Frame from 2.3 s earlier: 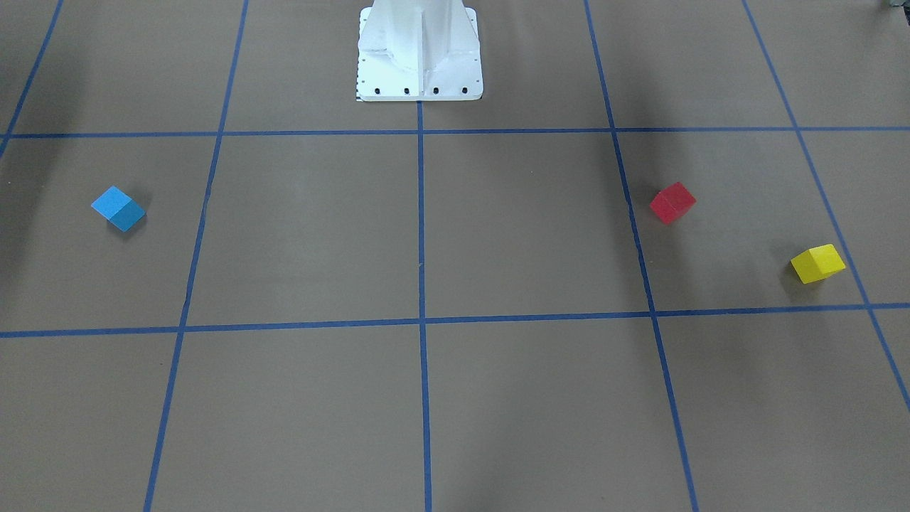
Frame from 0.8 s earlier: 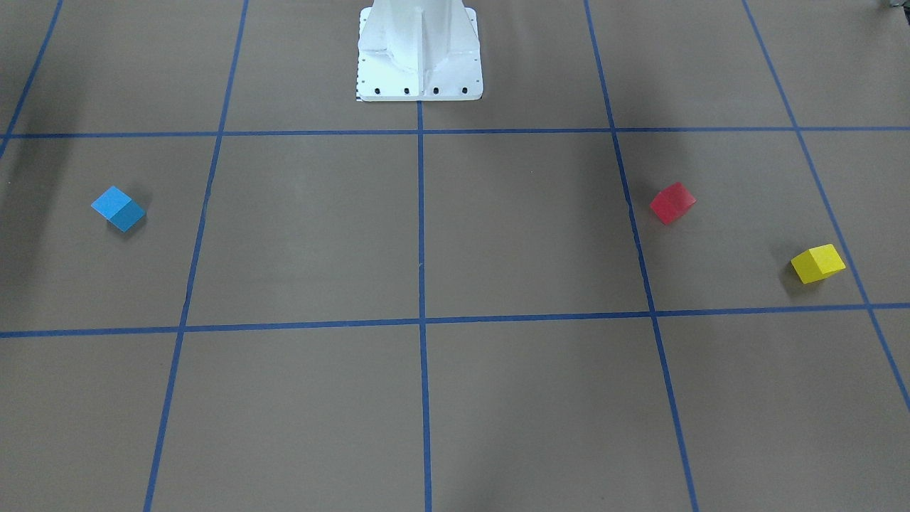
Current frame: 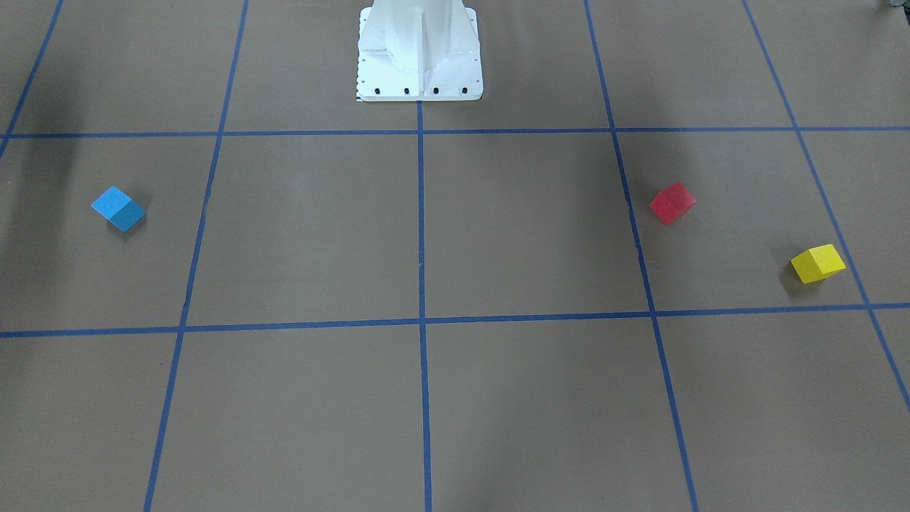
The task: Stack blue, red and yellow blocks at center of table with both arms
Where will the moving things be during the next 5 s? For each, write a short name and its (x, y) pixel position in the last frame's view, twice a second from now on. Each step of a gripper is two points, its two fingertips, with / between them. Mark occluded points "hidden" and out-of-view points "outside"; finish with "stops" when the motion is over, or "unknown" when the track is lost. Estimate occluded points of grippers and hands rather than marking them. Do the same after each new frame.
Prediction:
blue block: (118, 209) (118, 209) (118, 209) (118, 209) (118, 208) (118, 208) (148, 215) (204, 228) (277, 244) (359, 263) (408, 273)
robot's right gripper: outside outside (94, 207)/(50, 186) (119, 213)/(80, 188) (129, 216)/(92, 191) (133, 217)/(103, 197) (145, 212)/(121, 200) (228, 230)/(197, 228) (339, 258)/(307, 258) (414, 275)/(383, 274) (429, 279)/(399, 278)

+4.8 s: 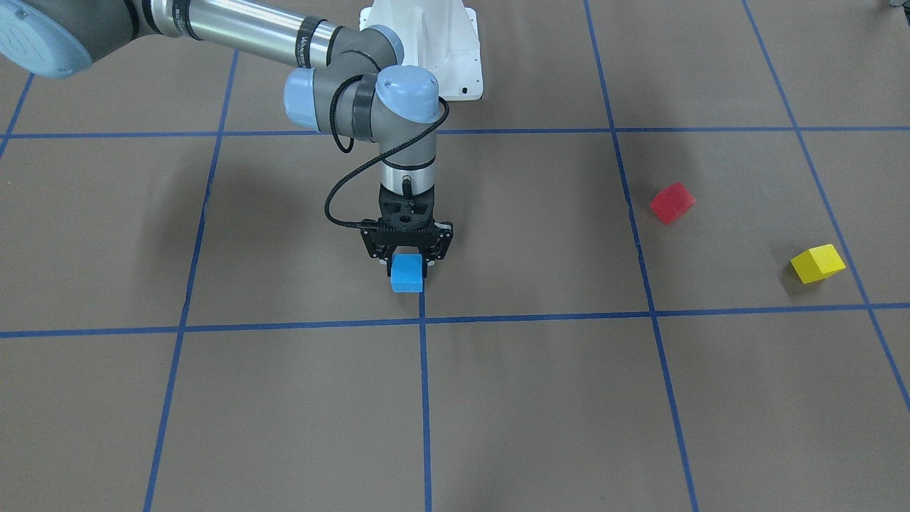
red block: (673, 202) (673, 202) (673, 202) (673, 202) (673, 202) (673, 202) (673, 202) (673, 202) (672, 202) (671, 202) (652, 201)
robot's left gripper: outside outside outside outside outside outside/(851, 157) (810, 196)/(757, 168) (735, 202)/(691, 173) (696, 211)/(659, 182) (687, 218)/(654, 190) (668, 210)/(648, 192)
robot's right gripper: (424, 277)/(393, 276) (434, 280)/(404, 279) (446, 272)/(401, 270) (453, 270)/(398, 268) (342, 294)/(274, 295) (103, 304)/(19, 320) outside outside outside stops

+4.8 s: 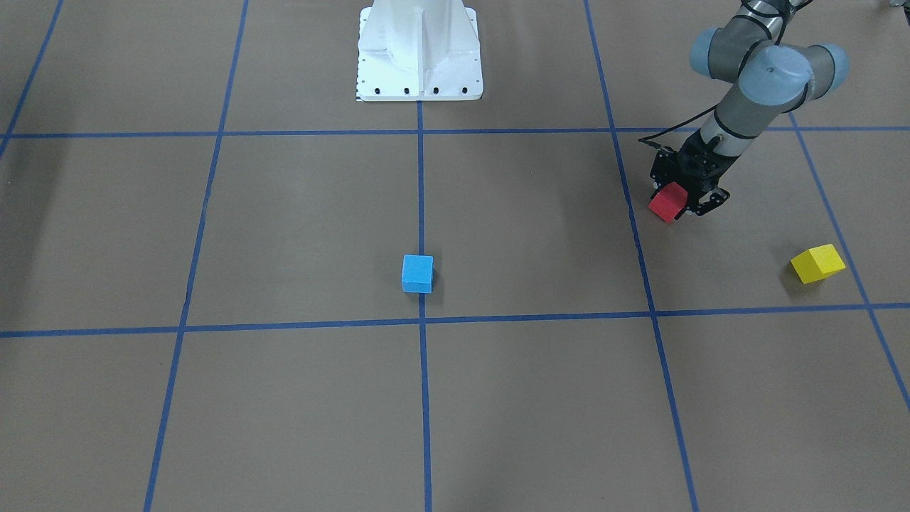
red block: (670, 202) (627, 200) (585, 198) (503, 217) (426, 239) (423, 246) (419, 253) (417, 259) stops
robot's left gripper: (677, 218)/(653, 197) (657, 200)/(636, 182) (594, 208)/(567, 195) (482, 234)/(451, 226) (429, 257)/(397, 253) (432, 271)/(401, 267) (430, 269)/(400, 265) (431, 271)/(401, 267) (433, 272)/(403, 268) (434, 272)/(404, 268) (437, 271)/(397, 266)

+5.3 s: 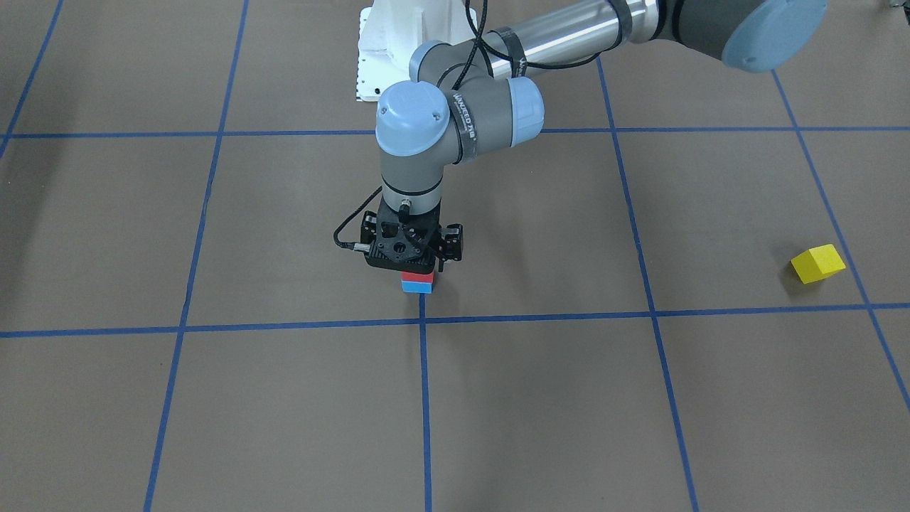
yellow block: (818, 263) (818, 263) (818, 263) (818, 263) (818, 263) (818, 263) (818, 263) (817, 263) (816, 261) (809, 261) (771, 263)
robot's left gripper: (439, 269)/(386, 261) (501, 255)/(446, 239) (736, 264)/(680, 232) (846, 269)/(797, 231) (867, 278)/(827, 237) (866, 273)/(833, 232) (865, 278)/(832, 238) (853, 281)/(820, 241) (836, 280)/(807, 241) (820, 275)/(803, 252) (796, 280)/(771, 259)

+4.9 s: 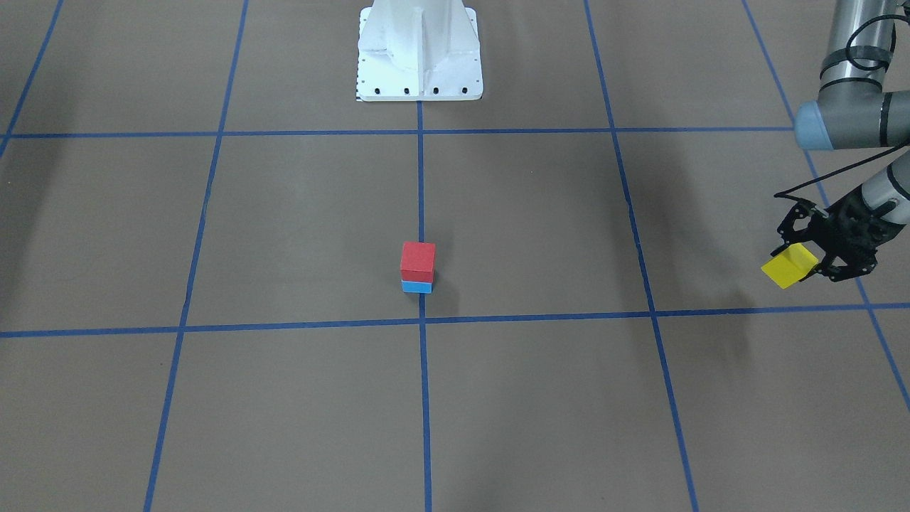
yellow block: (789, 265) (673, 253) (556, 241) (462, 230) (428, 225) (417, 230) (419, 241) stops
robot's left gripper: (799, 277)/(776, 256) (715, 298)/(687, 282) (578, 276)/(546, 267) (462, 228)/(430, 223) (433, 226)/(401, 223) (431, 241)/(400, 237) (435, 248)/(404, 244) (435, 250)/(403, 247) (432, 252)/(400, 248) (434, 253)/(402, 249) (442, 253)/(390, 245)

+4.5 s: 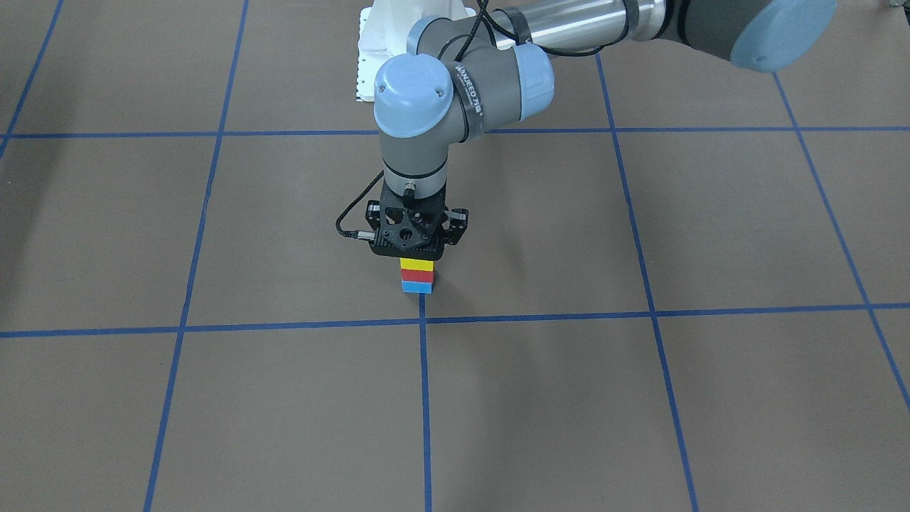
robot's left gripper: (434, 253)/(402, 249) (442, 253)/(389, 245) (452, 250)/(395, 239) (596, 245)/(535, 223) (850, 244)/(785, 214) outside outside stops

